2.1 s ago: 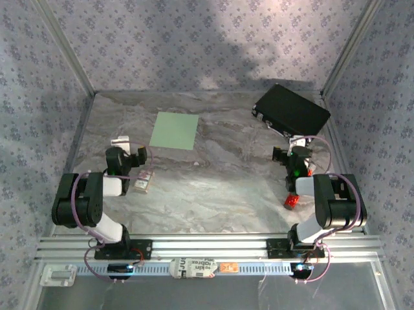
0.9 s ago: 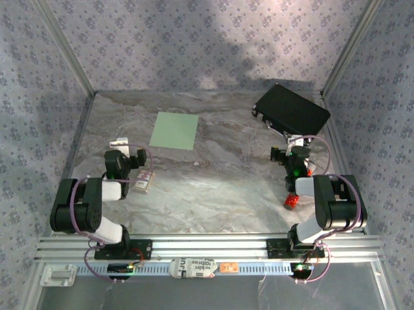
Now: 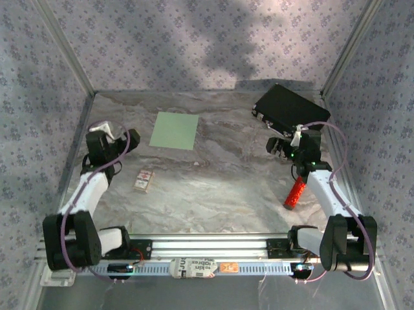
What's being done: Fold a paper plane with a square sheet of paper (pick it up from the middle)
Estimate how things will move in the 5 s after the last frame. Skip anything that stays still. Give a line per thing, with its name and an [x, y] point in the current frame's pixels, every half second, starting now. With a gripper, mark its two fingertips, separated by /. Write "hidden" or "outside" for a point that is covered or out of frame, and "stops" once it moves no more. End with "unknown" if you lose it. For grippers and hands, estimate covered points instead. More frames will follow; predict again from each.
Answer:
light green paper sheet: [175, 130] [175, 130] [175, 130] [175, 130] [184, 154] [191, 173] [191, 173] [191, 173] [192, 174] [199, 178] [204, 180]
robot's left gripper: [117, 143]/[134, 133] [155, 130]/[174, 125] [169, 126]/[188, 123] [177, 133]/[196, 131] [187, 153]/[207, 150] [194, 176]/[216, 172] [185, 161]/[207, 160] [183, 168]/[202, 166] [180, 172]/[200, 172] [187, 175]/[207, 176] [193, 179]/[213, 178]
robot's right gripper: [271, 142]/[290, 148] [255, 147]/[272, 154] [248, 148]/[265, 155] [243, 149]/[260, 155] [250, 154]/[269, 160] [261, 162]/[280, 169] [253, 164]/[272, 171] [241, 159]/[260, 166] [239, 162]/[259, 168] [239, 163]/[259, 169] [243, 163]/[263, 169]

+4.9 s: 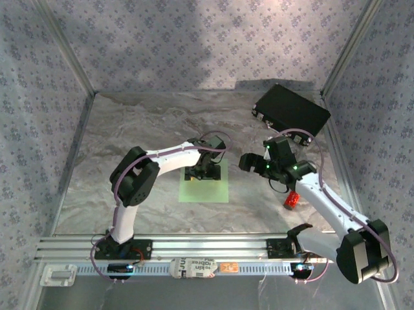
light green paper sheet: [204, 180] [204, 180] [204, 180] [204, 180] [204, 180] [204, 180] [204, 180] [204, 180] [207, 181] [213, 181] [230, 174]
robot's left gripper: [193, 179]/[214, 179] [193, 177]/[214, 176] [195, 176]/[215, 175] [194, 178]/[214, 177] [194, 179]/[214, 178] [194, 179]/[214, 178] [194, 179]/[214, 178] [196, 178]/[211, 178] [200, 178]/[209, 178] [209, 178]/[216, 178] [228, 170]/[233, 167]
robot's right gripper: [242, 163]/[262, 169] [243, 164]/[263, 170] [241, 166]/[261, 172] [240, 166]/[260, 172] [240, 166]/[260, 172] [240, 167]/[260, 173] [242, 167]/[262, 174] [244, 163]/[264, 169] [248, 163]/[267, 170] [254, 164]/[273, 172] [253, 161]/[270, 171]

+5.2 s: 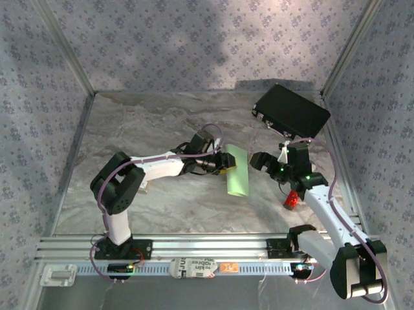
light green paper sheet: [237, 170] [232, 174] [228, 178] [225, 179] stops
robot's left gripper: [231, 169]/[236, 166] [226, 174]/[231, 170] [221, 178]/[227, 175] [213, 177]/[223, 173] [210, 176]/[219, 174] stops
robot's right gripper: [252, 160]/[268, 170] [247, 161]/[262, 171] [243, 165]/[259, 175] [241, 166]/[257, 176] [240, 168]/[256, 178] stops

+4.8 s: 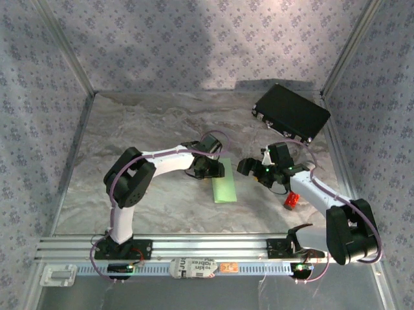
robot's left gripper: [209, 177]/[220, 176] [209, 177]/[220, 176] [209, 178]/[220, 176] [209, 178]/[220, 177] [209, 176]/[221, 175] [218, 169]/[218, 169] [220, 175]/[220, 175] [216, 181]/[216, 181] [216, 176]/[216, 176] [213, 174]/[213, 174] [215, 168]/[215, 168]
robot's right gripper: [238, 169]/[254, 178] [238, 175]/[245, 179] [230, 179]/[230, 179] stops

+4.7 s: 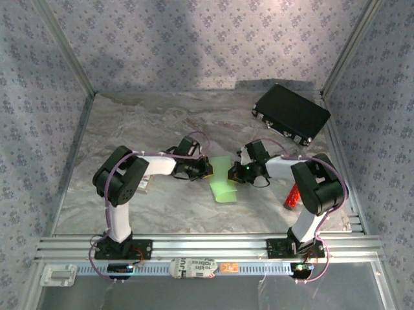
robot's left gripper: [213, 174]/[213, 174] [214, 170]/[214, 170] [212, 169]/[212, 169] [210, 167]/[210, 167] [212, 164]/[212, 164] [212, 163]/[212, 163] [212, 161]/[212, 161] [211, 159]/[211, 159] [206, 154]/[206, 154] [216, 162]/[216, 162] [217, 181]/[217, 181]

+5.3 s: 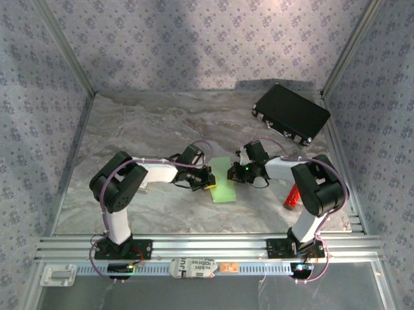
robot's left gripper: [215, 185]/[215, 185] [214, 185]/[214, 185] [217, 189]/[217, 189] [214, 193]/[214, 193] [216, 192]/[216, 192] [214, 197]/[214, 197] [217, 194]/[217, 194] [215, 200]/[215, 200] [211, 206]/[211, 206] [203, 185]/[203, 185] [214, 164]/[215, 163]
robot's right gripper: [228, 178]/[228, 178] [228, 178]/[228, 178] [228, 178]/[228, 178] [228, 178]/[228, 178] [228, 178]/[228, 178] [228, 178]/[228, 178] [228, 178]/[228, 178] [228, 178]/[228, 178] [228, 178]/[228, 178] [228, 172]/[232, 173] [239, 175]/[245, 178]

